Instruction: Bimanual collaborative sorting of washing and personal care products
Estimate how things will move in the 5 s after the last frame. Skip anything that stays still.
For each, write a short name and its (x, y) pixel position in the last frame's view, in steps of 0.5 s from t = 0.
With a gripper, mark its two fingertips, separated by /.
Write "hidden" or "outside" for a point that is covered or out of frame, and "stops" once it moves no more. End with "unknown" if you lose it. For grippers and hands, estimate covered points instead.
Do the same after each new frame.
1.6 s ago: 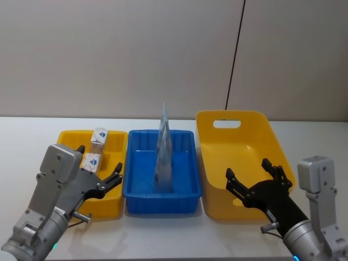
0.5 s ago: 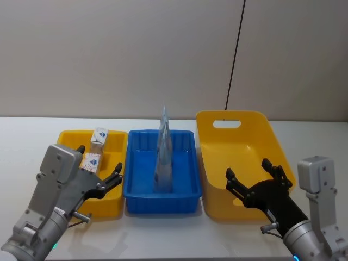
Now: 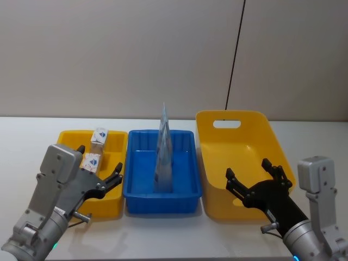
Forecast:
white and pink soap box: (90, 173) (90, 173) (90, 173) (90, 173) (90, 173) (90, 173) (90, 173) (90, 173) (89, 173) (89, 166) (91, 153)
robot's left gripper: (84, 148)/(119, 166) (84, 155)/(119, 172) (74, 162)/(108, 177) (63, 171)/(96, 184) (64, 174)/(96, 187) (64, 168)/(96, 179) (69, 168)/(100, 179) (73, 162)/(103, 173) (80, 161)/(99, 167) (85, 156)/(96, 160) (87, 137)/(98, 143)

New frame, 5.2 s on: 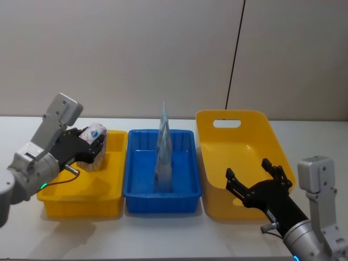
white and pink soap box: (92, 147) (100, 141) (107, 146) (121, 156) (143, 174) (154, 185) (157, 189) stops
robot's left gripper: (90, 131)/(101, 138) (100, 124)/(109, 133) (109, 127)/(116, 139) (125, 138)/(130, 151) (151, 155)/(154, 171) (162, 167)/(164, 182) (165, 170)/(166, 186) stops
robot's right gripper: (228, 170)/(263, 160) (228, 170)/(263, 160) (228, 170)/(263, 160) (228, 170)/(263, 160) (228, 170)/(263, 160) (227, 169)/(262, 157) (226, 163)/(257, 148) (222, 169)/(248, 147) (211, 187)/(228, 157) (196, 205)/(205, 168) (181, 210)/(187, 170)

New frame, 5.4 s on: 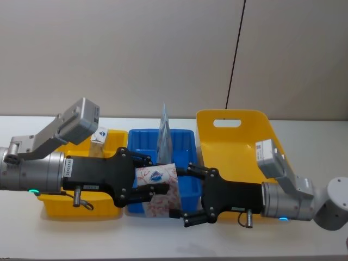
white and pink soap box: (158, 190) (158, 190) (157, 188) (158, 185) (163, 183) (181, 183) (208, 182) (232, 169) (251, 150) (260, 137) (262, 130)
robot's left gripper: (166, 171)/(168, 187) (167, 171)/(168, 187) (166, 171)/(168, 187) (167, 166)/(169, 193) (165, 159)/(169, 201) stops
robot's right gripper: (169, 211)/(174, 171) (158, 211)/(161, 172) (152, 201)/(154, 181) (152, 198)/(154, 182) (157, 196)/(159, 181) (174, 196)/(176, 180) (199, 197)/(202, 181) (225, 184)/(229, 170) (243, 161)/(250, 150) (252, 146)/(261, 138) (254, 139)/(265, 133)

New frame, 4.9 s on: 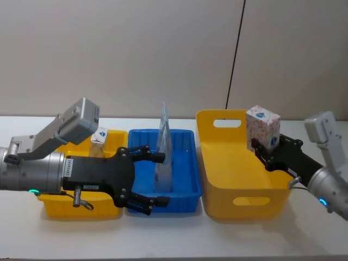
white and pink soap box: (263, 130) (260, 127) (251, 121) (245, 115) (240, 116) (231, 138) (213, 155) stops
robot's right gripper: (254, 139)/(265, 133) (253, 135)/(264, 131) (244, 128)/(256, 125) (239, 121)/(250, 119) (234, 122)/(246, 121) (226, 121)/(245, 119) (219, 116)/(249, 113) (216, 111)/(247, 107) (221, 118)/(255, 112) (225, 137)/(261, 130) (207, 155)/(244, 146)

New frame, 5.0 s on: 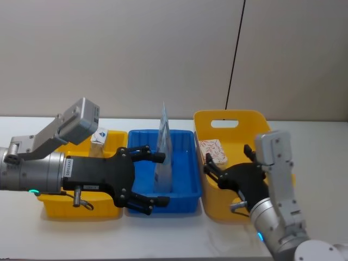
robot's right gripper: (207, 155)/(244, 146) (183, 163)/(220, 152) (169, 163)/(205, 154) (158, 161)/(193, 152) (152, 158)/(186, 150) (154, 153)/(187, 146) (153, 152)/(187, 145) (151, 152)/(184, 144) (151, 149)/(181, 142) (161, 146)/(176, 143) (170, 146)/(171, 146)

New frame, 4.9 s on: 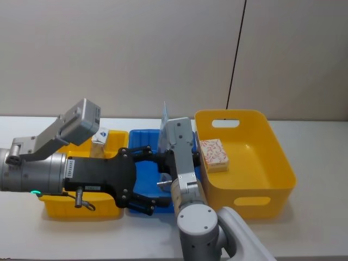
light blue refill pouch: (169, 159) (175, 157) (174, 146) (185, 131) (199, 118) (227, 113) (259, 115) (273, 133) (271, 148) (272, 162) (272, 173)
robot's right gripper: (169, 146)/(172, 145) (171, 147)/(172, 147) (169, 133)/(170, 132) (181, 106)/(182, 106) (206, 91)/(208, 91) (240, 85)/(241, 85) (272, 87)/(273, 87) (283, 108)/(284, 108) (273, 122)/(277, 122) (255, 123)/(275, 122) (241, 114)/(275, 112)

